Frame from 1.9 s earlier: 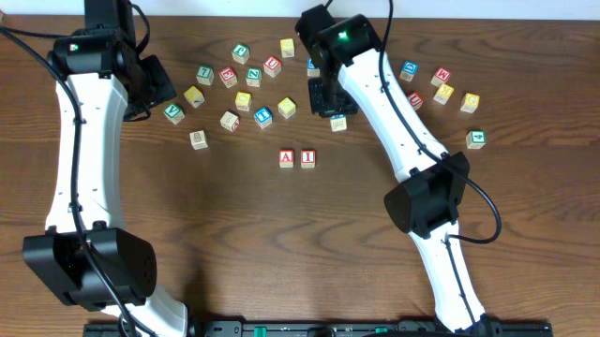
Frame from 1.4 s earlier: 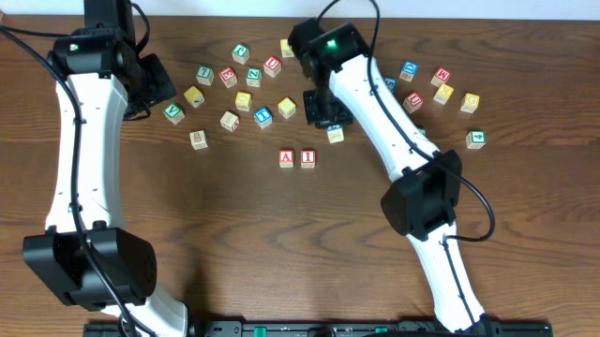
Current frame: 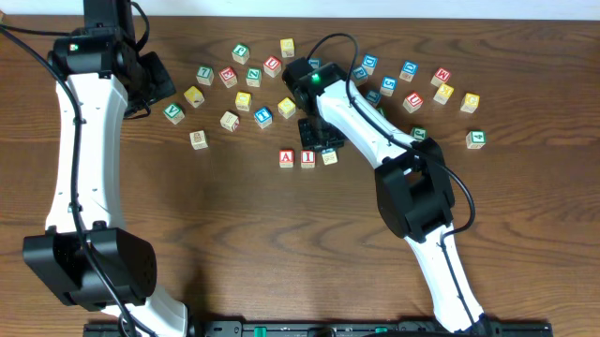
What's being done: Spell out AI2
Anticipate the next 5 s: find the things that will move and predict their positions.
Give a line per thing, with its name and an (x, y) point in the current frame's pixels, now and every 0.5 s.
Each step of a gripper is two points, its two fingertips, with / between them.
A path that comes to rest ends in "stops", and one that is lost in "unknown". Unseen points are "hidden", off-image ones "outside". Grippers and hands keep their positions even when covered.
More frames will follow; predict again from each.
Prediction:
red letter A block: (286, 158) (286, 158) (286, 158) (286, 158) (286, 158) (286, 158) (286, 158) (286, 158) (289, 158) (297, 159) (305, 159)
robot's left gripper: (140, 98)/(163, 87) (140, 97)/(163, 86) (141, 96)/(164, 86) (164, 103)/(189, 96) (175, 117)/(198, 112) (217, 131)/(234, 128) (229, 142)/(238, 140) (252, 146)/(254, 146) (271, 153)/(273, 153) (284, 152)/(285, 152) (297, 153)/(299, 153)
robot's right gripper: (323, 149)/(332, 147) (321, 153)/(336, 150) (329, 134)/(347, 132) (379, 105)/(395, 104) (360, 135)/(373, 134) (349, 148)/(355, 148) (349, 155)/(357, 156) (348, 156)/(357, 157) stops

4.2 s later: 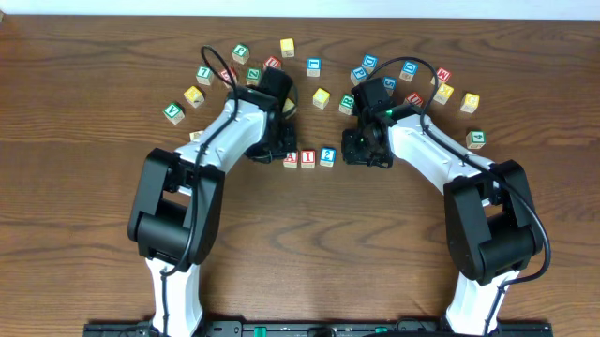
red letter A block: (291, 158) (301, 159) (307, 159) stops
red letter I block: (307, 159) (315, 159) (322, 159) stops
blue number 2 block: (327, 157) (329, 157) (336, 157) (336, 157) (336, 157) (337, 157) (337, 158) (337, 160) (337, 158) (338, 155) (339, 152)
robot's left gripper: (281, 153)/(282, 153) (291, 153)/(293, 153) (299, 150)/(300, 150) (297, 153)/(299, 153) stops
robot's right gripper: (347, 156)/(359, 157) (345, 157)/(358, 158) (349, 158)/(360, 158) (346, 133)/(349, 133) (340, 138)/(341, 138) (339, 139)/(339, 139) (332, 143)/(332, 143) (331, 146)/(331, 146) (330, 140)/(333, 139) (348, 148)/(351, 149) (346, 133)/(349, 133)

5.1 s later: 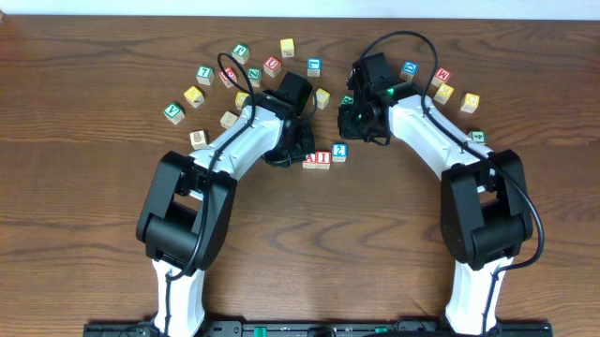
robot's right gripper: (345, 129)/(348, 129) (339, 128)/(344, 128) (338, 133)/(338, 133) (334, 141)/(334, 141) (334, 146)/(334, 146) (341, 139)/(341, 139) (357, 151)/(357, 151) (351, 158)/(351, 158) (347, 160)/(347, 160) (345, 160)/(345, 160) (347, 156)/(347, 156)

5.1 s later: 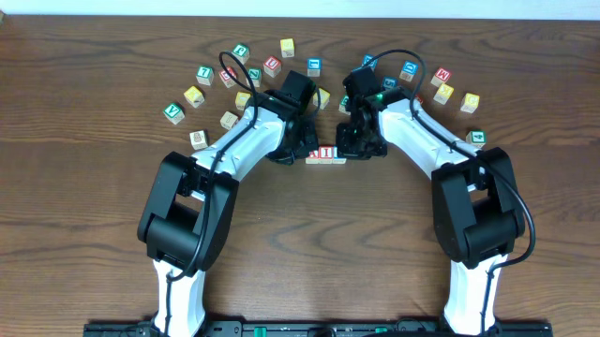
robot's left gripper: (303, 150)/(305, 150) (304, 147)/(306, 146) (305, 145)/(306, 145) (305, 148)/(307, 148) (305, 149)/(307, 149) (291, 147)/(293, 147) (220, 102)/(224, 101) (158, 103)/(203, 88) stops
robot's right gripper: (348, 155)/(348, 155) (349, 152)/(349, 152) (349, 151)/(349, 151) (350, 151)/(350, 151) (353, 154)/(353, 154) (360, 153)/(360, 153) (395, 119)/(397, 119) (434, 106)/(468, 111) (428, 114)/(481, 121) (428, 118)/(482, 125) (430, 91)/(485, 90)

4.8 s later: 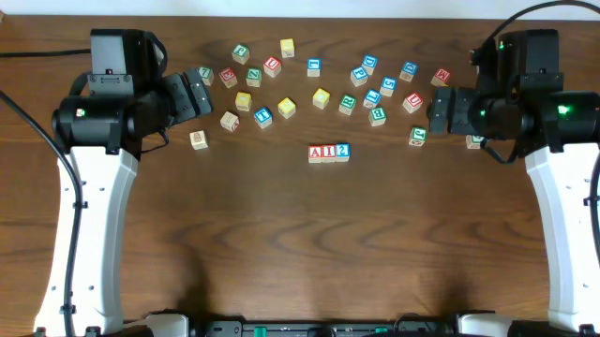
robot's left gripper: (157, 104)/(204, 89) (157, 104)/(204, 89) (157, 104)/(204, 88) (157, 104)/(204, 89) (157, 104)/(204, 89) (157, 104)/(204, 89) (155, 103)/(202, 88) (145, 110)/(198, 107) (153, 169)/(204, 171) (157, 187)/(207, 189) (156, 190)/(206, 191)
robot's right gripper: (428, 109)/(482, 113) (437, 98)/(495, 92) (445, 173)/(501, 170) (430, 192)/(482, 188) stops

